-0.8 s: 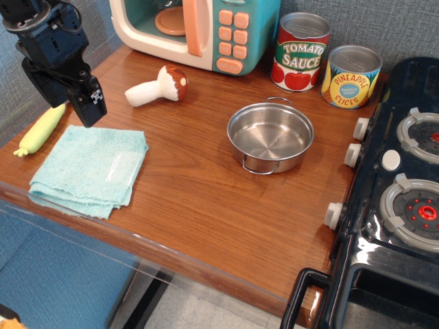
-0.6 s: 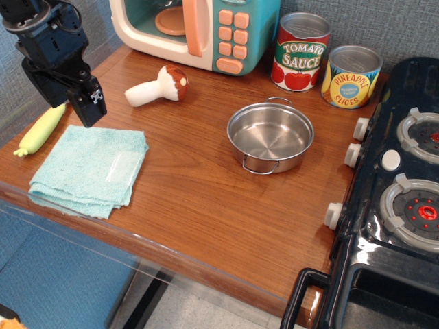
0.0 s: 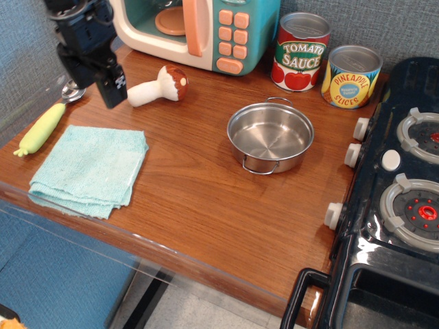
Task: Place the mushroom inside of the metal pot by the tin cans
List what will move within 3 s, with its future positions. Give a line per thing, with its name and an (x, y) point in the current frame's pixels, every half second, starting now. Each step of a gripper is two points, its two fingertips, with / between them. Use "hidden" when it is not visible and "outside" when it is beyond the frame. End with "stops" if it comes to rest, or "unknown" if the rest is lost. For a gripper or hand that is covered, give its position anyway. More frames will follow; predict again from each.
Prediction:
toy mushroom: (159, 87) (159, 87) (165, 88) (181, 70) (227, 69) (268, 102) (268, 128)
black robot gripper: (84, 87)/(115, 105) (120, 82)/(146, 101) (139, 98)/(161, 117) (153, 80)/(173, 98) (196, 81)/(214, 99) (237, 96)/(257, 115) (233, 94)/(262, 119)

